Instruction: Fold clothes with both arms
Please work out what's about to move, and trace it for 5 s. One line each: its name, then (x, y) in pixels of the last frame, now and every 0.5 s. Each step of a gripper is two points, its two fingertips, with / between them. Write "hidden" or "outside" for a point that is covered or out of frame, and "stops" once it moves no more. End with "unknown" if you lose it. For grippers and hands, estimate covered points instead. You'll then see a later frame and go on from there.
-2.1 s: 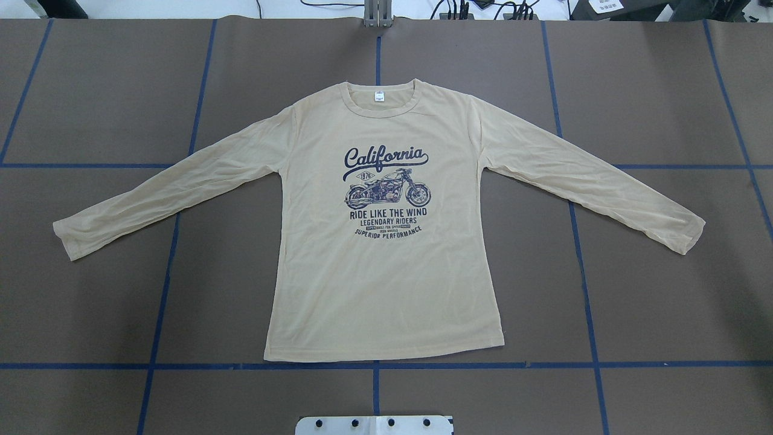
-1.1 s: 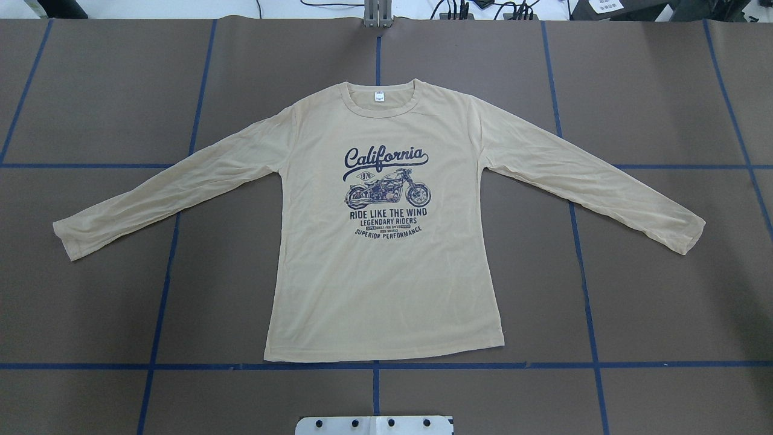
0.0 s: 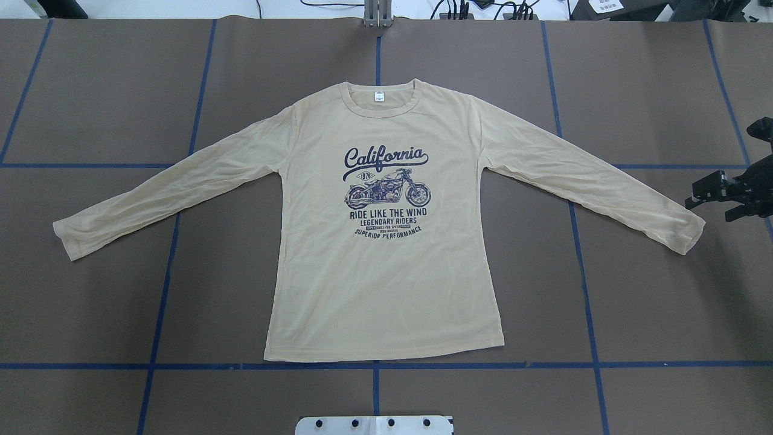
beige long-sleeve shirt: (382, 217) (382, 217) (382, 217) (382, 217) (382, 217) (380, 217) (379, 217) (372, 215) (360, 218) (356, 219) (354, 220)
robot's right gripper: (688, 206)/(725, 217) (689, 214)/(721, 224) (689, 216)/(720, 225) (687, 217)/(717, 226) (690, 221)/(714, 228) (695, 220)/(696, 220) (665, 176)/(665, 176) (548, 110)/(548, 110) (418, 92)/(418, 92) (313, 119)/(313, 119) (275, 150)/(276, 151)

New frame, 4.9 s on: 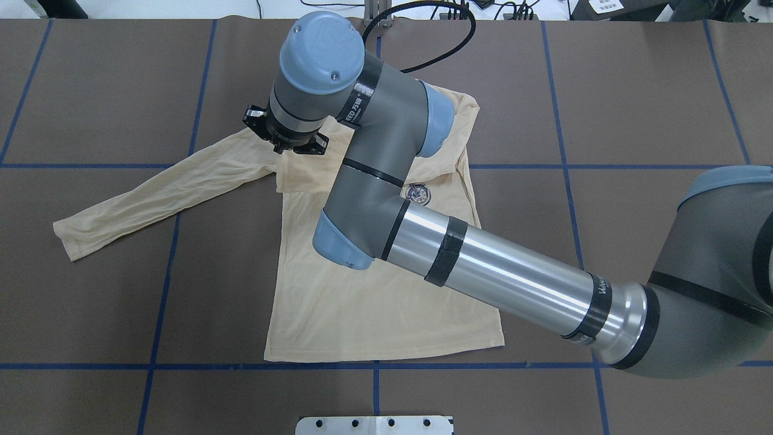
robot's left gripper: outside outside outside outside outside outside/(18, 200) (26, 206)/(59, 220) (41, 213)/(71, 226) (52, 216)/(71, 224) (56, 218)/(69, 223) (62, 219)/(62, 219)
robot's right gripper: (278, 148)/(279, 148) (268, 142)/(268, 142) (259, 130)/(262, 132) (237, 117)/(268, 131) (281, 132)/(317, 151) (373, 150)/(405, 168) (400, 160)/(432, 176) (411, 165)/(444, 181) stops

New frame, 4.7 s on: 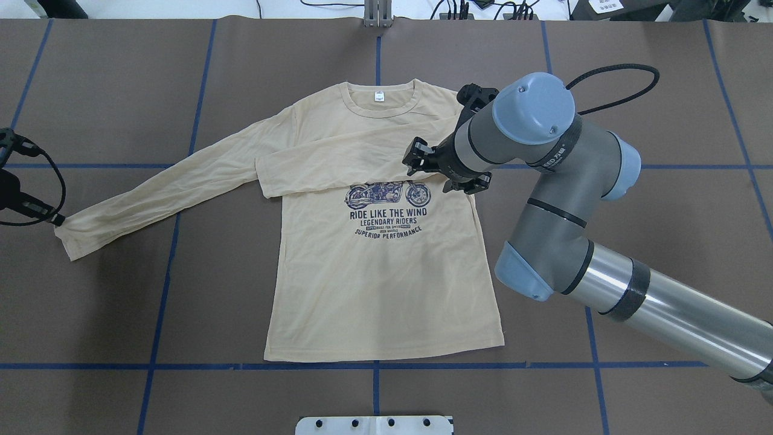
beige long-sleeve shirt: (354, 220) (354, 220) (360, 221) (367, 222) (374, 223) stops
robot's left gripper: (60, 220)/(64, 222) (68, 206)/(68, 206) (126, 134)/(126, 134) (266, 116)/(266, 116) (359, 109)/(359, 109) (402, 102)/(402, 102) (433, 119)/(433, 119) (446, 122)/(447, 122) (455, 127)/(461, 125) (428, 140)/(466, 125) (353, 158)/(392, 150)
robot's right gripper: (411, 172)/(443, 187) (429, 167)/(462, 183) (502, 170)/(535, 183) (570, 169)/(604, 178) (591, 169)/(625, 178) (592, 169)/(627, 177) (592, 169)/(627, 177) (597, 165)/(632, 174) (597, 164)/(633, 173) (585, 163)/(624, 177) (525, 201)/(563, 223)

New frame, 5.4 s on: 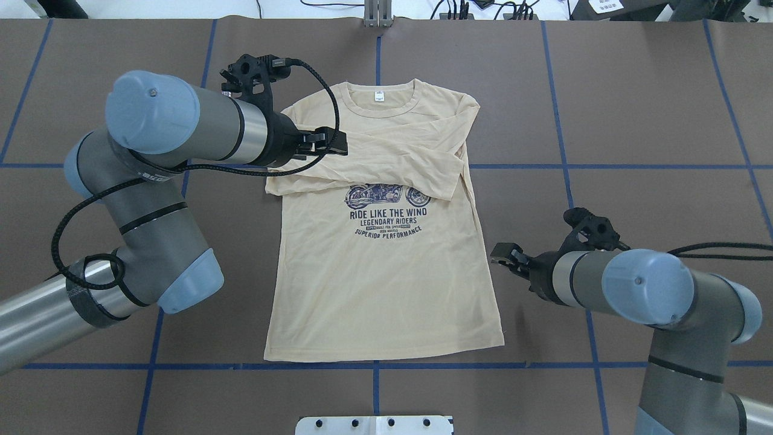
robot's left gripper: (308, 153)/(346, 149) (303, 154)/(342, 150) (302, 155)/(343, 151) (302, 156)/(343, 151) (302, 157)/(343, 152) (300, 159)/(340, 152) (274, 213)/(315, 199) (254, 295)/(295, 278) (255, 350)/(295, 332) (262, 355)/(289, 343) (273, 350)/(275, 349)
robot's right gripper: (496, 258)/(531, 282) (483, 305)/(515, 330) (481, 323)/(512, 346) (481, 329)/(510, 350) (491, 342)/(495, 344) (496, 345)/(497, 346) (499, 353)/(500, 354) stops

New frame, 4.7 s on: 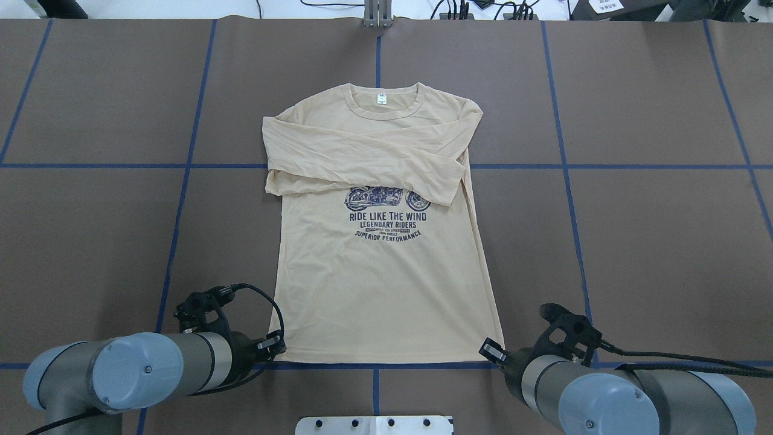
beige long-sleeve shirt: (380, 230) (380, 231) (381, 245) (380, 239) (377, 201) (379, 187) (379, 177) (375, 171) stops
robot's left gripper: (263, 354)/(286, 344) (272, 351)/(273, 351) (272, 364)/(273, 364) (264, 336)/(266, 336) (250, 227)/(251, 226) (255, 174)/(256, 173) (262, 140)/(263, 139) (268, 115)/(269, 114) (267, 112)/(268, 111) stops
robot's right gripper: (497, 357)/(498, 357) (496, 357)/(497, 357) (495, 373)/(496, 373) (496, 350)/(497, 350) (495, 244)/(496, 244) (511, 165)/(512, 166) (492, 122)/(493, 123) (477, 114)/(478, 114) (474, 122)/(475, 122) (471, 126)/(472, 126) (459, 118)/(470, 125)

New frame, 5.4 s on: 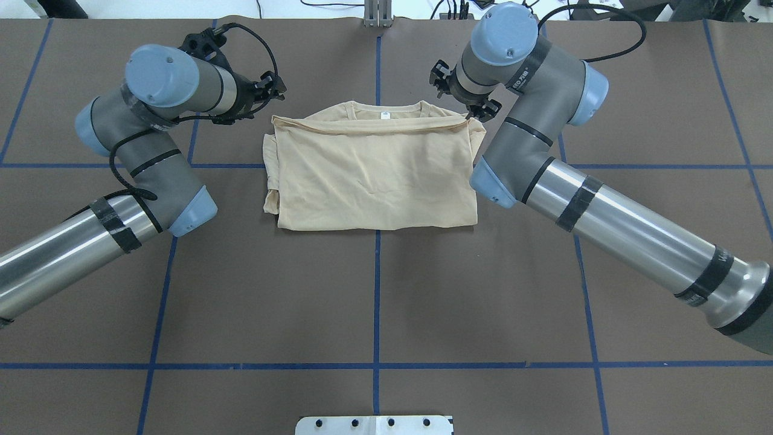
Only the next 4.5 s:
beige long-sleeve shirt: (373, 169) (373, 169) (373, 169) (373, 169) (373, 169) (373, 169) (373, 169) (373, 169) (372, 171) (386, 202)
robot's left gripper: (256, 112)/(279, 98) (243, 111)/(278, 88) (239, 106)/(275, 82) (234, 102)/(270, 77) (231, 100)/(267, 74) (226, 101)/(261, 76) (223, 101)/(259, 76) (223, 102)/(258, 77) (223, 104)/(259, 80) (232, 103)/(268, 78)
robot's right gripper: (443, 97)/(469, 116) (472, 111)/(502, 136) (474, 146)/(505, 180) (475, 182)/(498, 220) (465, 208)/(486, 241) (463, 209)/(481, 235) (462, 205)/(481, 233) (461, 205)/(476, 226) (466, 214)/(467, 215) (460, 266)/(461, 267)

